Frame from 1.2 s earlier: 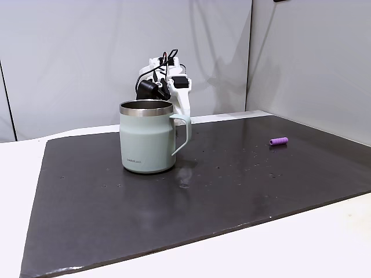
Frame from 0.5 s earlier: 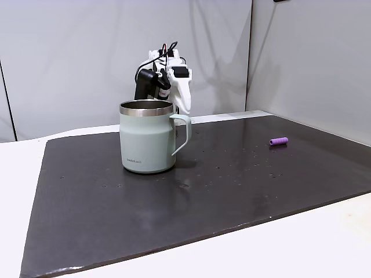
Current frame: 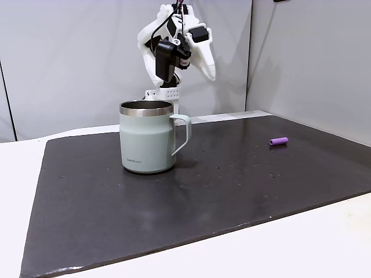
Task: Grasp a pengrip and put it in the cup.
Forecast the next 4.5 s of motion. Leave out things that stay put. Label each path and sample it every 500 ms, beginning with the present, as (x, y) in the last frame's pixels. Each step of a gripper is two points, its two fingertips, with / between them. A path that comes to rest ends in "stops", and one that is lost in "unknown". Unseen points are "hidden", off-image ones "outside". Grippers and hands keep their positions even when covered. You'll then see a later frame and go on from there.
purple pen grip: (279, 141) (279, 141) (279, 141) (279, 141) (279, 141) (278, 136) (273, 118) (246, 74) (196, 65) (147, 56)
white robot gripper: (213, 81)/(211, 79) (240, 98)/(235, 96) (266, 115)/(258, 113) (287, 132)/(277, 130) (284, 143)/(275, 139) (280, 139)/(274, 135) (273, 120)/(269, 117) (245, 75)/(242, 73) (195, 65)/(194, 65) (146, 56)/(147, 56)

